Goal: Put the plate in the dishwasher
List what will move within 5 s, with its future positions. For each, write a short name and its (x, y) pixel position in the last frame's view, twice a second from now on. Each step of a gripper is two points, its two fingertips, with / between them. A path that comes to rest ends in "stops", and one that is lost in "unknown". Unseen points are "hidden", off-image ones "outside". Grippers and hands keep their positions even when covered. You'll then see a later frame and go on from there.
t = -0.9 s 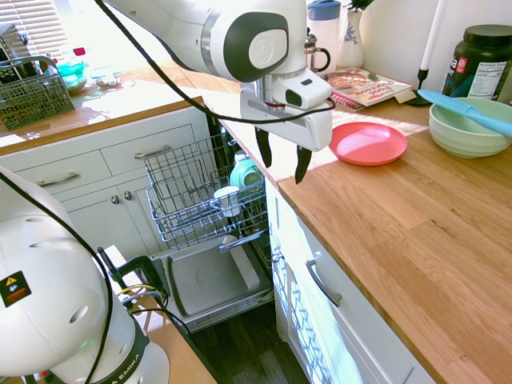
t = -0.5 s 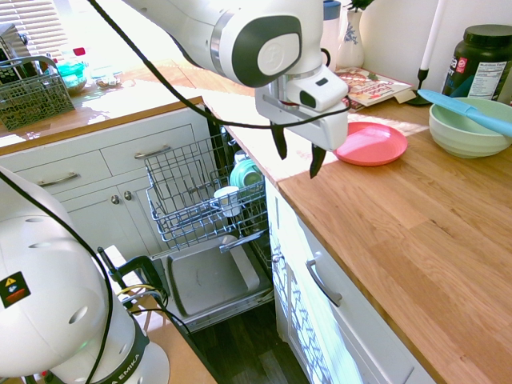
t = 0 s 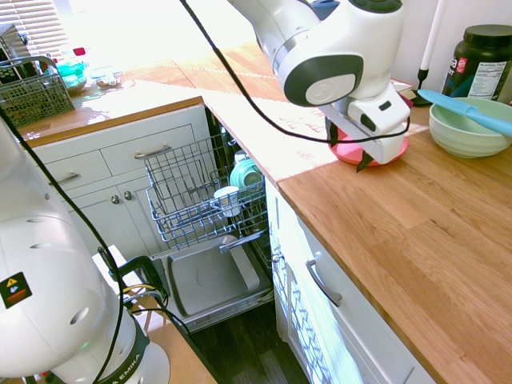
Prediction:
pink plastic plate: (368, 144) (365, 142) (363, 141) (359, 139) (344, 127) (351, 101) (285, 117) (219, 134) (211, 152) (213, 166) (210, 170)
robot gripper: (333, 147)/(357, 173) (342, 150)/(359, 170) (350, 152)/(362, 168) (358, 154)/(364, 165) (367, 137)/(370, 143) (382, 95)/(385, 100) (300, 102)/(304, 104) (219, 110)/(223, 108) (207, 127)/(212, 124) (203, 142)/(208, 137) (194, 148)/(201, 141)

